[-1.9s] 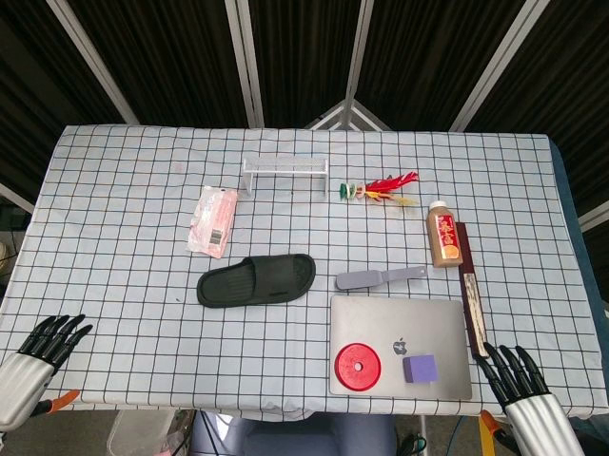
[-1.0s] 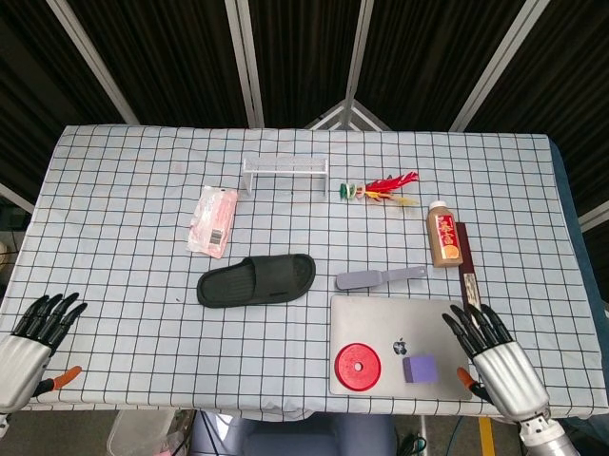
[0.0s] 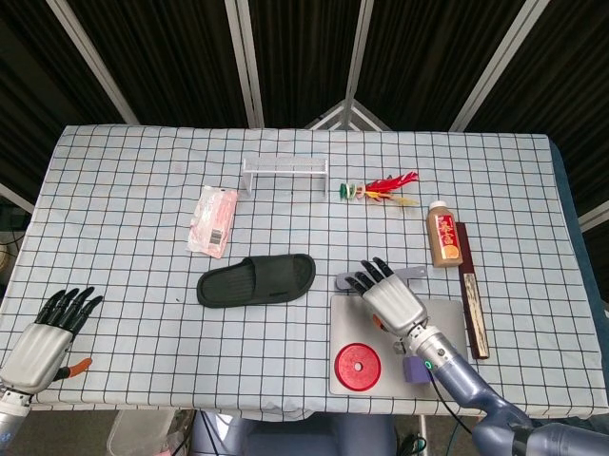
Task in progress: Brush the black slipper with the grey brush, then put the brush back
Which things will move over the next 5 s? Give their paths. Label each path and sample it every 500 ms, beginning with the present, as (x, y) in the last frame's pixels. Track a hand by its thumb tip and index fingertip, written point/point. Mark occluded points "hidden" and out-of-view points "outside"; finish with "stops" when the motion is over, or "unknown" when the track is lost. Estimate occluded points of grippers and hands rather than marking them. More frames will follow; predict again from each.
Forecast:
grey brush: (381, 277) (381, 277) (381, 277) (381, 276) (378, 275) (374, 269) (365, 261) (346, 262) (333, 261) (316, 260) (299, 266)
left robot hand: (91, 360)/(103, 297) (81, 353)/(88, 289) (78, 348)/(82, 284) (78, 348)/(82, 284) (81, 350)/(86, 286) (110, 339)/(127, 292) (157, 316)/(182, 279) (186, 311)/(213, 277) (195, 312)/(222, 281) stops
right robot hand: (373, 316)/(345, 278) (367, 308)/(341, 271) (364, 299)/(343, 267) (363, 296)/(344, 267) (359, 294)/(340, 267) (355, 289)/(335, 263) (345, 281)/(324, 256) (327, 282)/(309, 254) (315, 281)/(293, 257) (297, 280)/(275, 256) (280, 286)/(260, 261)

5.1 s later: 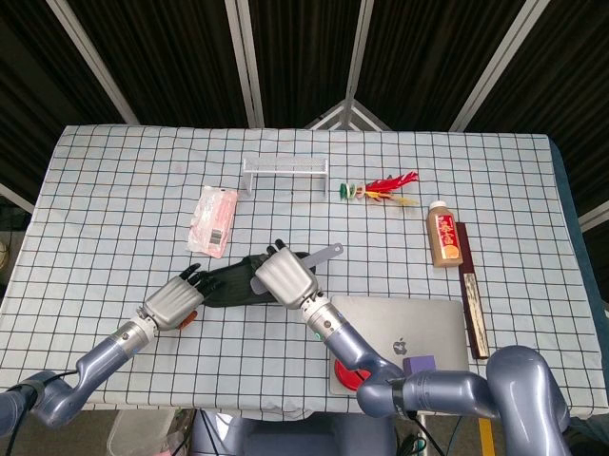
grey brush: (296, 268) (300, 267) (306, 265) (294, 276) (293, 274) (305, 268) (326, 258) (364, 244) (399, 253) (412, 270) (411, 266)
left robot hand: (196, 313)/(225, 283) (194, 314)/(221, 284) (189, 314)/(216, 285) (190, 314)/(217, 285) (191, 315)/(217, 285) (192, 314)/(217, 285) (191, 316)/(218, 283) (187, 319)/(218, 281) (175, 328)/(206, 281) (162, 351)/(196, 302) (158, 366)/(195, 312)
right robot hand: (277, 288)/(257, 262) (282, 286)/(263, 261) (287, 284)/(271, 256) (274, 295)/(256, 269) (273, 293)/(254, 269) (282, 285)/(264, 260) (303, 275)/(286, 249) (338, 261)/(323, 235) (370, 264)/(360, 239) (380, 282)/(369, 255) (379, 284)/(365, 257)

